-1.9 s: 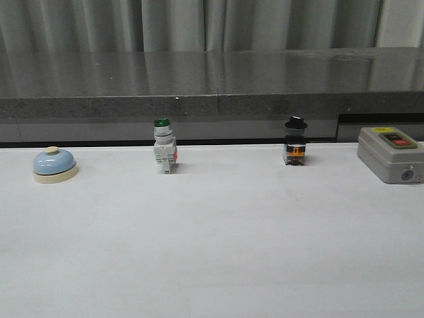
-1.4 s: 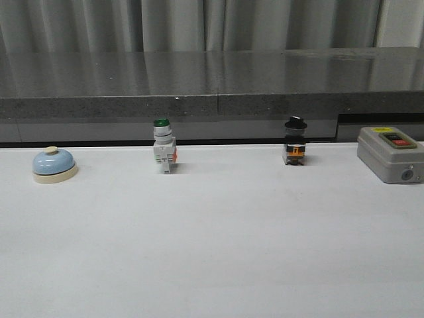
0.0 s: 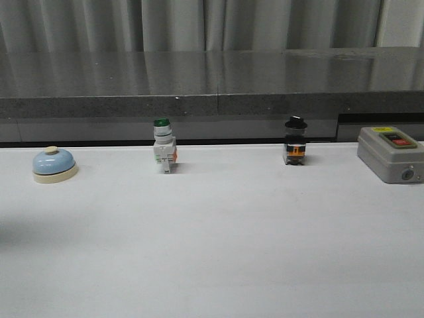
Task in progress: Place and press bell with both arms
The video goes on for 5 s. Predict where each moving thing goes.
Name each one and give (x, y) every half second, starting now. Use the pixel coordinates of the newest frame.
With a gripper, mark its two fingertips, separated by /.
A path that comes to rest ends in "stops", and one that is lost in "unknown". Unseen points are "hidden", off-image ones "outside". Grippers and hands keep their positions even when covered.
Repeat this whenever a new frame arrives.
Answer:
blue bell with cream base: (55, 166) (55, 166) (55, 166) (53, 163) (66, 146) (145, 112) (204, 148) (223, 191) (223, 200) stops
robot's left gripper: outside outside/(40, 100) (21, 149)/(63, 148) (30, 174)/(63, 174) (36, 144)/(65, 143) (109, 87)/(139, 88) (199, 145)/(231, 152) (205, 200)/(236, 211) (202, 197)/(238, 210) (215, 136)/(230, 139) (123, 63)/(123, 63)

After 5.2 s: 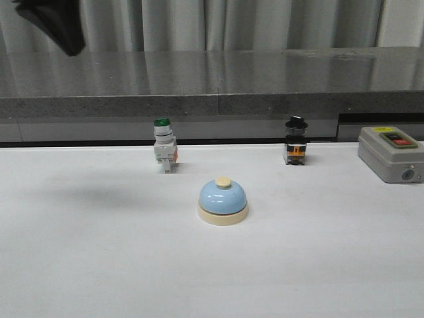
robot's left gripper: (59, 48)/(59, 48) outside outside outside outside outside outside stops
robot's right gripper: outside outside outside outside outside outside outside outside outside outside (385, 46)/(385, 46)

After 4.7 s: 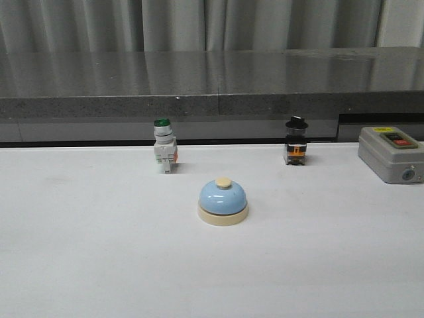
robot's right gripper: outside (324, 68)/(324, 68) (234, 131)/(234, 131) (226, 183)/(226, 183) (232, 144)/(232, 144) (363, 104)/(363, 104) outside outside outside outside outside

